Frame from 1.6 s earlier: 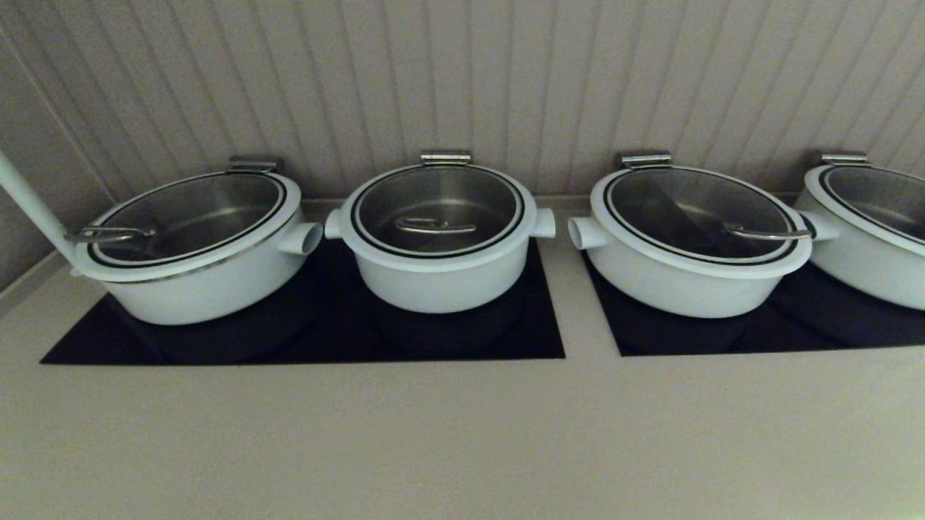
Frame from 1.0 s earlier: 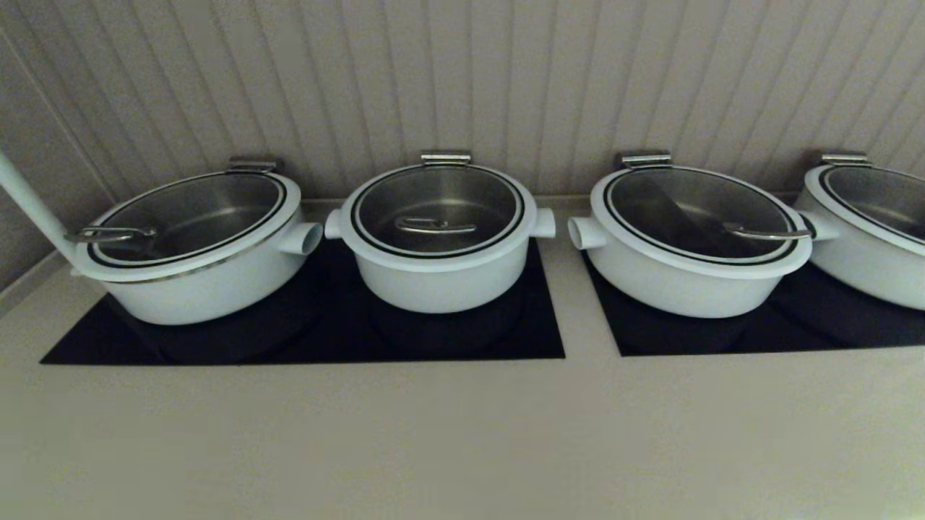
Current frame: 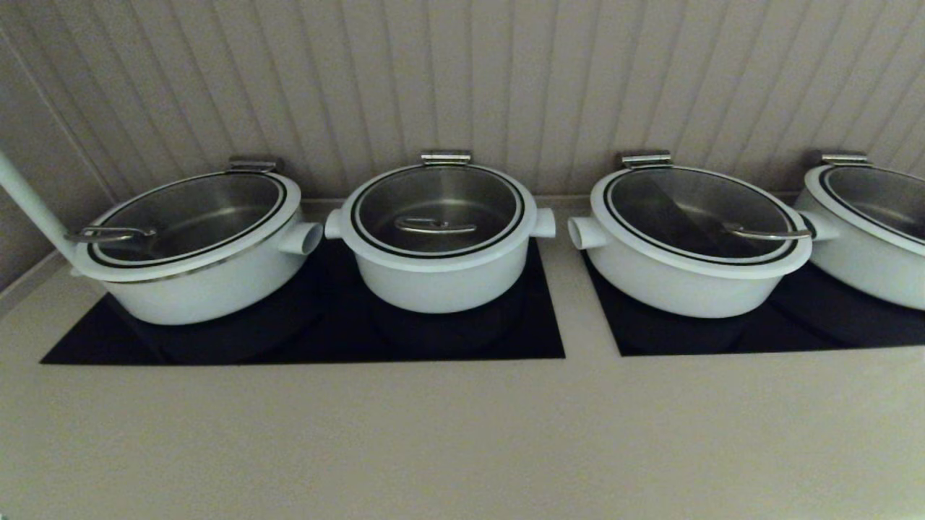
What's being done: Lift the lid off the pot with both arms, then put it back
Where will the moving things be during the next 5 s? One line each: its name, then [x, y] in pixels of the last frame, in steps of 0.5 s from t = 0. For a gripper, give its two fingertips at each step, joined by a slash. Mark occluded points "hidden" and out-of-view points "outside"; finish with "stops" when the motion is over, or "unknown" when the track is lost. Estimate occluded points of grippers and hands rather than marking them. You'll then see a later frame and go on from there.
robot's left gripper: outside [67, 417]/[69, 421] [182, 382]/[183, 386] [267, 399]/[268, 402] [361, 314]/[362, 316] [410, 272]/[411, 273] [443, 262]/[444, 263] [450, 244]/[451, 245] [453, 219]/[454, 220] [453, 191]/[455, 192] [454, 191]/[455, 192]

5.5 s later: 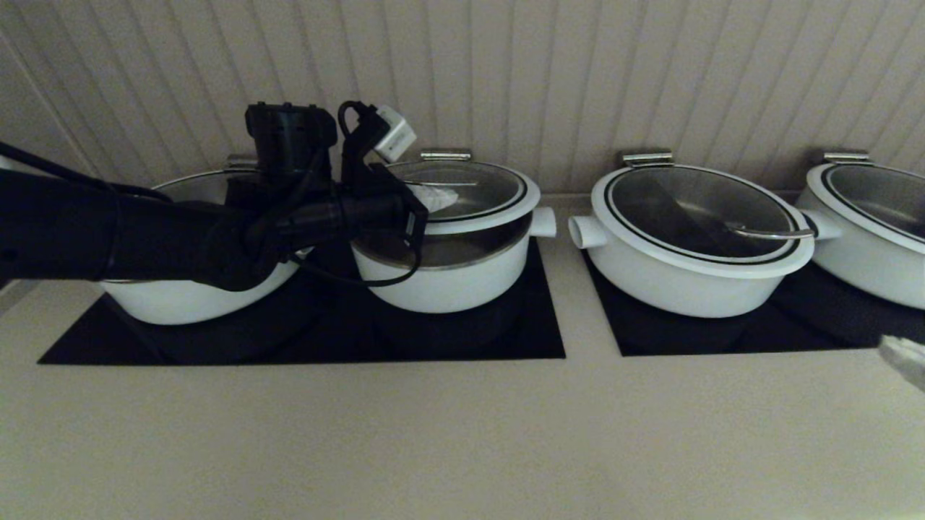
robot's left gripper: [454, 187]/[455, 188] [451, 185]/[453, 187] [442, 181]/[444, 183] [441, 181]/[443, 182] [442, 181]/[443, 183] [441, 180]/[442, 181] [434, 181]/[436, 182] [406, 183]/[407, 184] [374, 197]/[376, 198] [355, 248]/[357, 250] [362, 258]/[363, 260]
robot's right gripper: [873, 338]/[876, 337] [626, 253]/[628, 251] [519, 243]/[521, 241] [510, 258]/[512, 257] [504, 243]/[506, 242] [490, 224]/[492, 222] [488, 204]/[490, 203] [495, 201]/[496, 199] stops

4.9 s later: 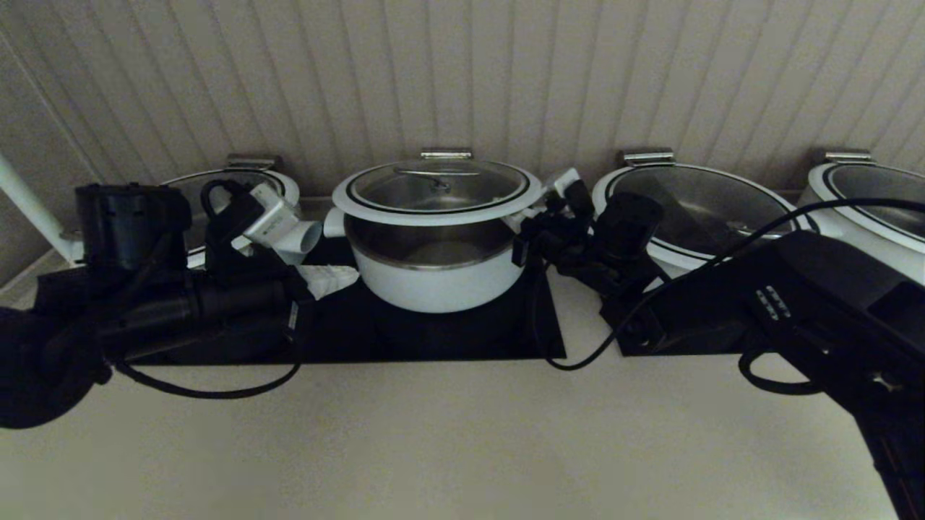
robot's left gripper: [357, 269]/[359, 270] [380, 247]/[381, 248] [396, 230]/[398, 231] [402, 221]/[403, 222] [403, 223]/[405, 225] [403, 220]/[405, 221] [405, 213]/[406, 214] [405, 213]/[407, 214] [409, 213]/[410, 215] stops
robot's right gripper: [494, 196]/[495, 195] [494, 196]/[495, 195] [493, 196]/[495, 195] [494, 195]/[495, 193] [507, 210]/[509, 209] [590, 205]/[592, 204] [791, 197]/[793, 196] outside outside outside outside

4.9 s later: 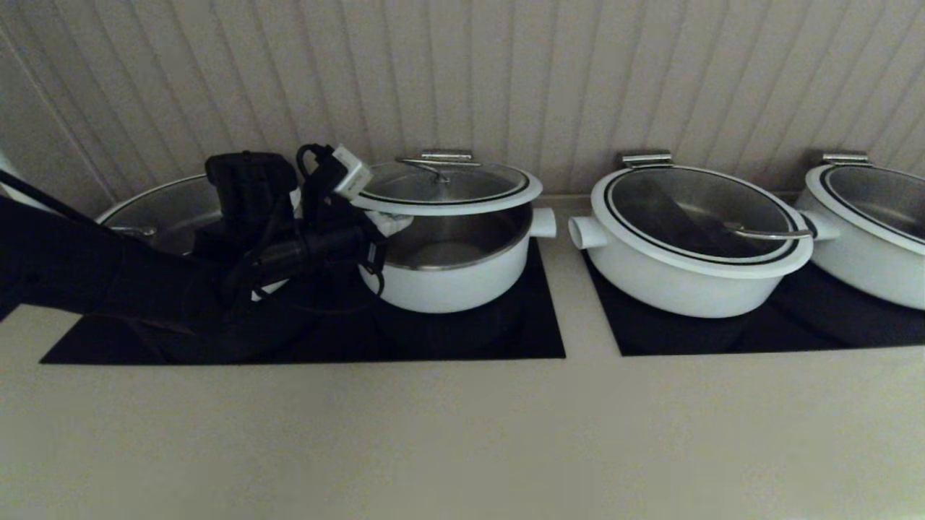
glass pot lid with white rim and metal handle: [439, 186] [439, 178] [438, 166] [437, 156] [437, 142] [437, 132] [435, 119] [434, 105] [432, 91] stops
robot's left gripper: [412, 209]/[413, 210] [412, 197]/[414, 198] [411, 176]/[412, 177] [403, 160]/[405, 161] [395, 130]/[397, 131] [395, 117]/[397, 118] [396, 83]/[398, 84] [396, 47]/[398, 48] [395, 34]/[397, 35] [403, 50]/[405, 51] [397, 51]/[399, 53]

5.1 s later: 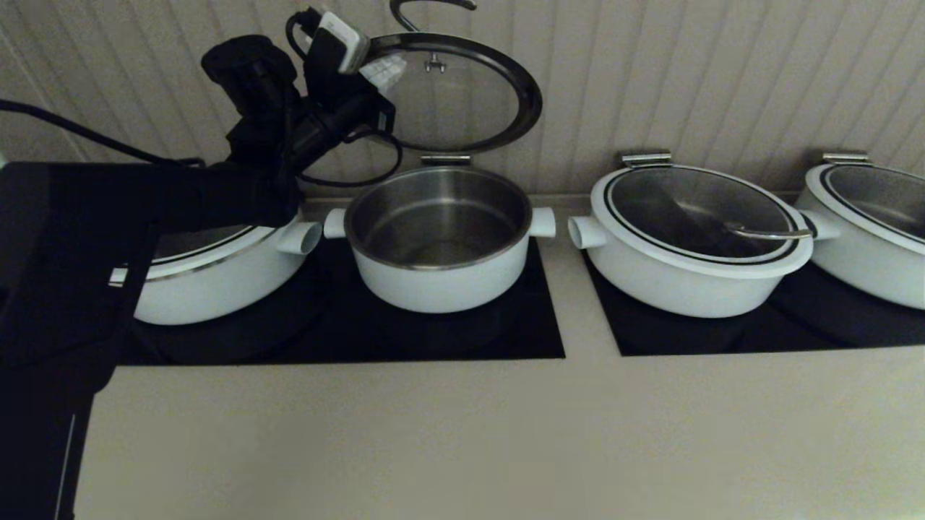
robot's left gripper: [395, 52]/[397, 53] [390, 46]/[392, 48] [374, 33]/[377, 35] [369, 30]/[371, 32] [374, 52]/[376, 54] [379, 78]/[381, 80] [376, 83]/[378, 84] [375, 81]/[376, 82] [369, 121]/[370, 122] [284, 92]/[286, 94] outside

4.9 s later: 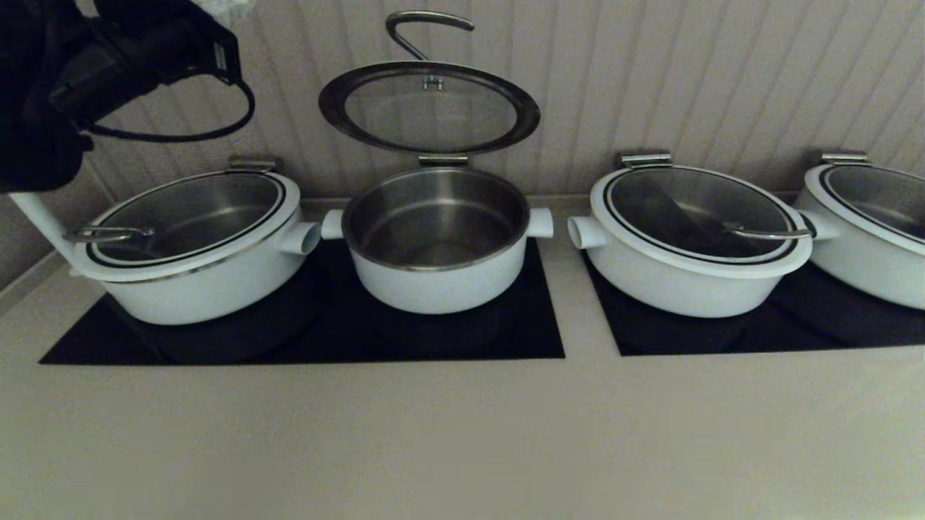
glass pot lid with white rim and metal handle: [429, 105] [429, 103] [429, 104] [429, 104] [429, 113] [430, 121] [433, 131] [434, 142] [434, 156] [434, 171] [434, 183]
robot's left gripper: outside outside [313, 18]/[315, 20] [343, 38]/[345, 40] [346, 67]/[348, 69] [344, 75]/[346, 77] [360, 91]/[361, 93] [363, 114]/[365, 117] [364, 137]/[366, 139] [366, 154]/[368, 155] [369, 173]/[371, 175]

